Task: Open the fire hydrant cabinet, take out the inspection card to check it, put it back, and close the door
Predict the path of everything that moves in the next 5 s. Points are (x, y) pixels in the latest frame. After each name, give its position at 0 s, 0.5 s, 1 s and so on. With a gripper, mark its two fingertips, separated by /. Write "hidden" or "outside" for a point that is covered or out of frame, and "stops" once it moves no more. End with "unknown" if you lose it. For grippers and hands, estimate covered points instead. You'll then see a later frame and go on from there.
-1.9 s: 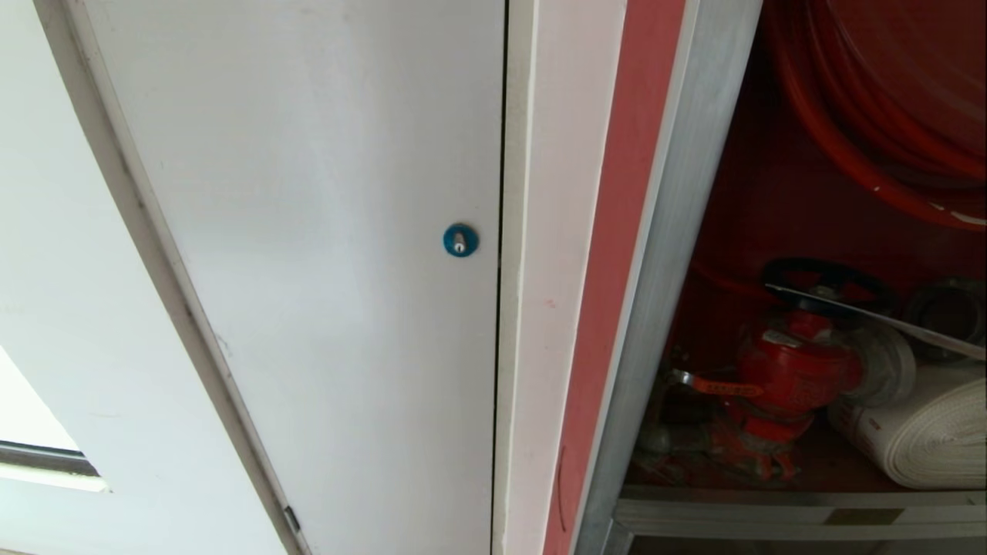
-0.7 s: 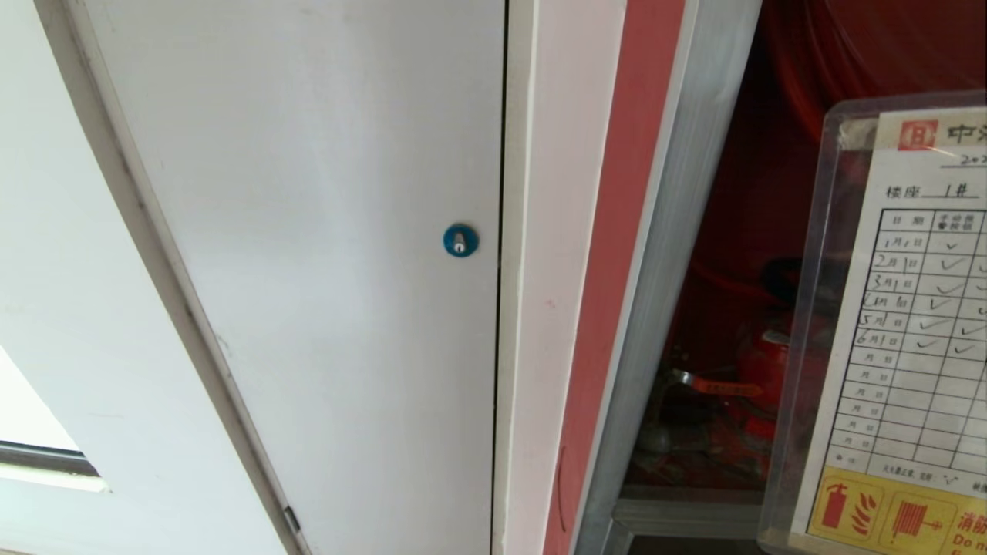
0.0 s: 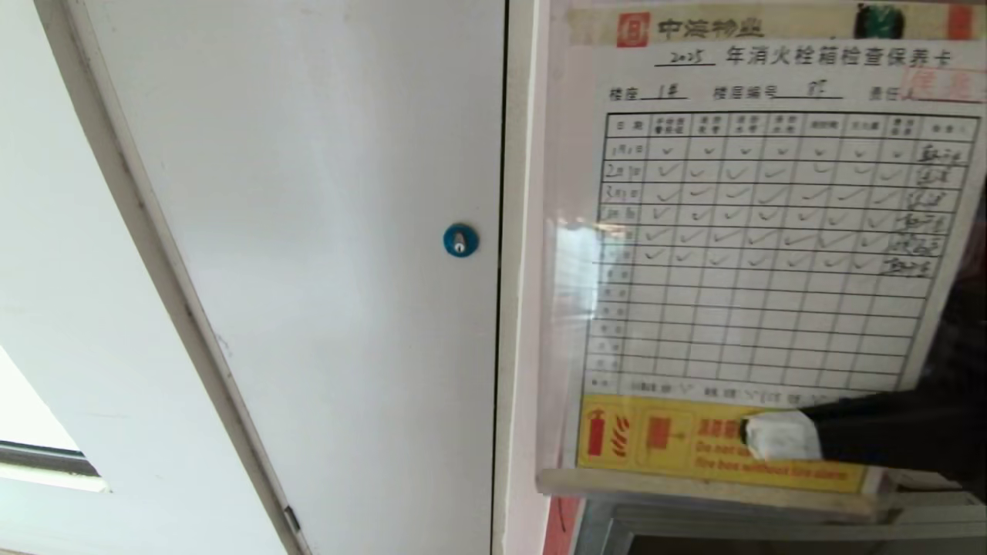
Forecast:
laminated inspection card: (756, 250) (636, 269) (588, 291) (567, 310) (552, 324) (545, 326) (548, 324) (569, 321) (656, 315) (770, 314) (855, 308)
black robot gripper: (743, 435)/(750, 426) (638, 428)/(647, 420) (603, 440)/(612, 432) (591, 455)/(600, 447) (581, 471)/(590, 462) (577, 474)/(587, 465) (579, 473)/(589, 464) (592, 472)/(601, 463) (652, 473)/(660, 463) (750, 465)/(755, 457) (852, 436)/(854, 431)

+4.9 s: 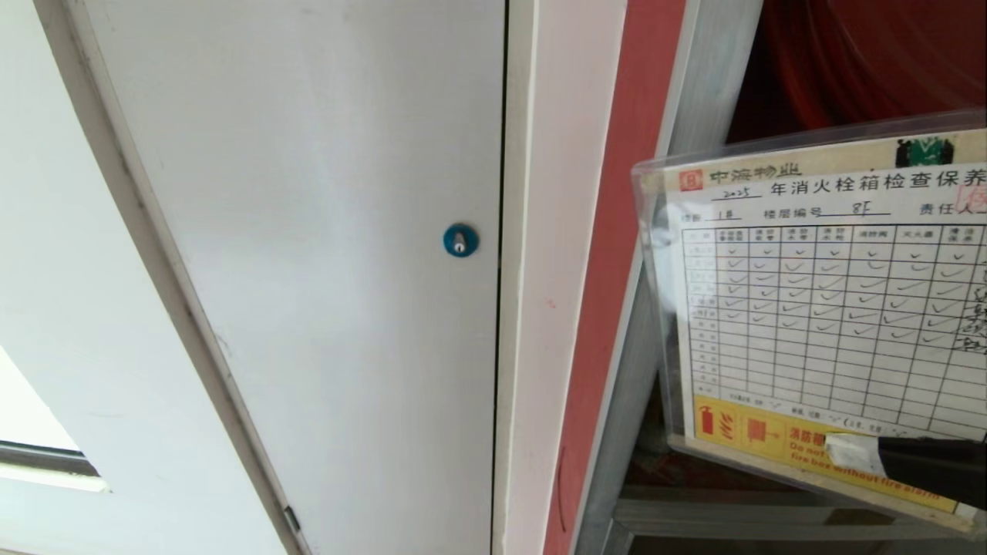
laminated inspection card: (841, 316) (893, 286) (913, 247) (892, 238) (872, 229) (849, 235) (831, 252) (819, 251) (810, 241) (806, 241) (806, 253)
black robot gripper: (827, 450)/(830, 444) (918, 396)/(919, 395) (967, 324)/(967, 330) (952, 290)/(952, 298) (937, 257)/(936, 266) (894, 251)/(892, 260) (855, 258)/(853, 267) (835, 258)/(833, 267) (823, 254)/(822, 263) (818, 253)/(816, 262) (838, 232)/(823, 273)

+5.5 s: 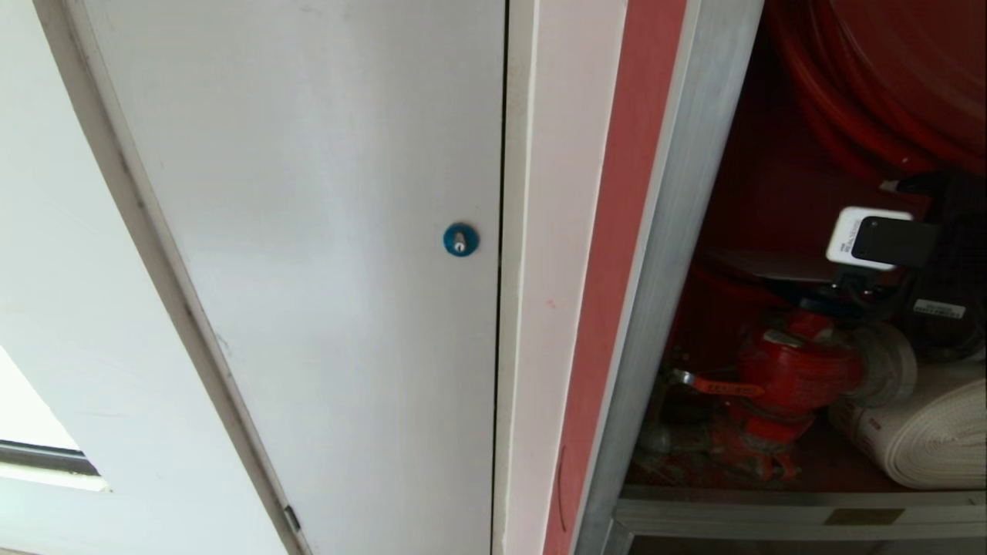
black robot gripper: (882, 187)/(841, 293) (909, 194)/(869, 306) (938, 197)/(893, 316) (949, 230)/(906, 350) outside outside outside outside outside outside outside

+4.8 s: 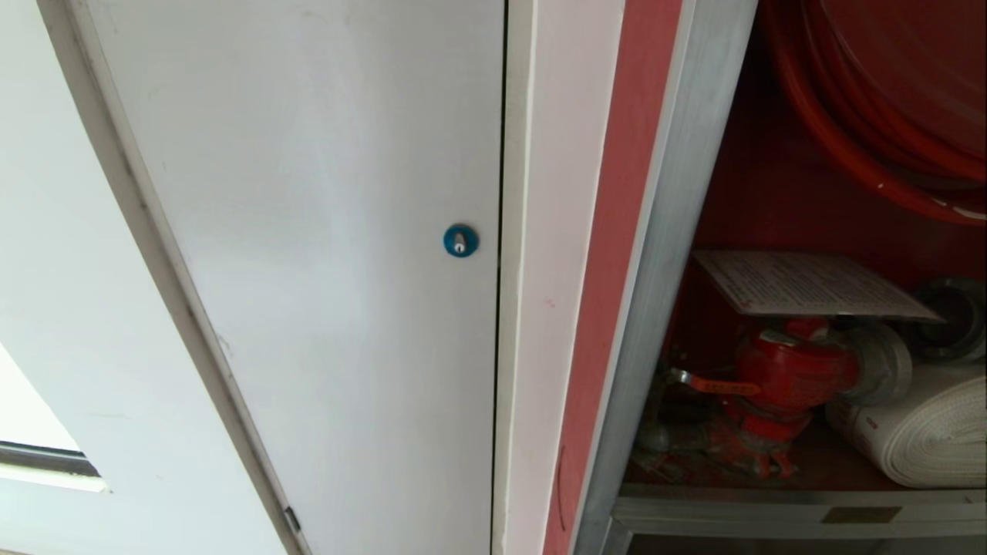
laminated inspection card: (814, 284) (814, 284) (814, 284) (814, 284) (814, 284) (814, 284) (783, 265) (743, 241) (706, 218) (674, 199) (655, 187)
frosted glass cabinet door: hidden hidden hidden hidden hidden hidden hidden hidden hidden (955, 312) (943, 263)

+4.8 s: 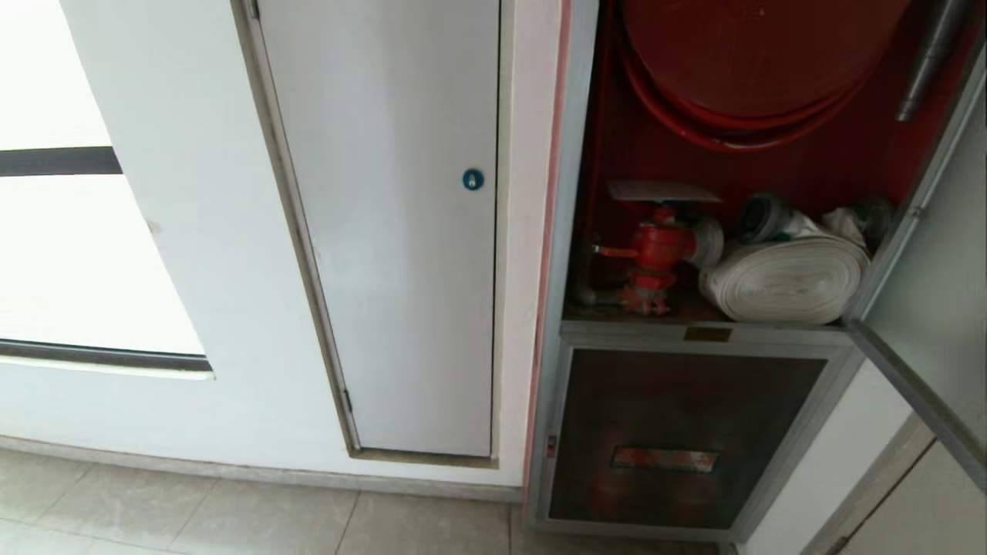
laminated inspection card: (662, 191) (644, 181) stops
frosted glass cabinet door: (947, 277) (937, 241) (930, 228) stops

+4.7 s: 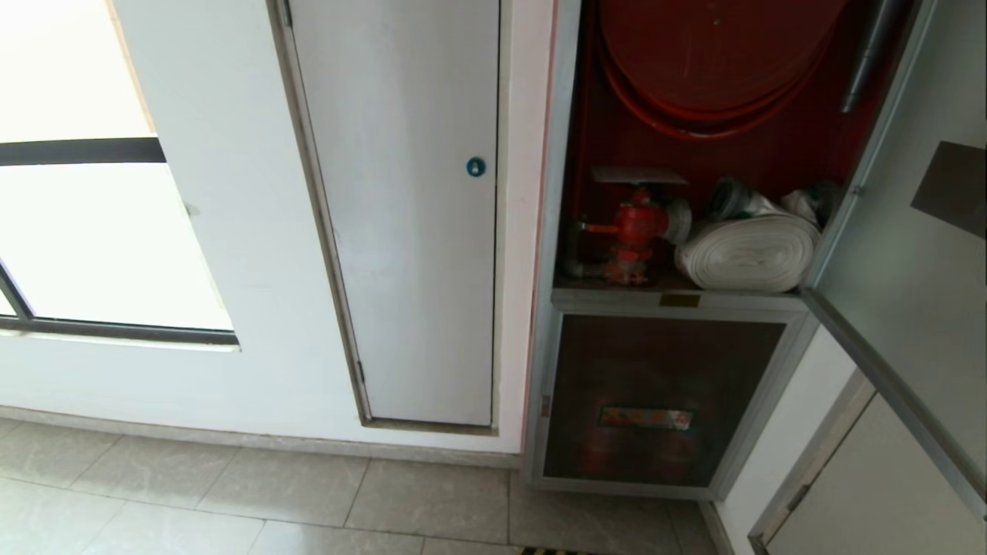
frosted glass cabinet door: (930, 228) (930, 228) (930, 228) (927, 226) (915, 215) (872, 190) (816, 168) (759, 148) (752, 144) stops
black robot gripper: outside outside outside outside outside (913, 216)/(907, 222) (822, 197)/(816, 203) (708, 174)/(701, 180) (717, 188)/(711, 194) (735, 203)/(729, 210) (881, 219)/(874, 227)

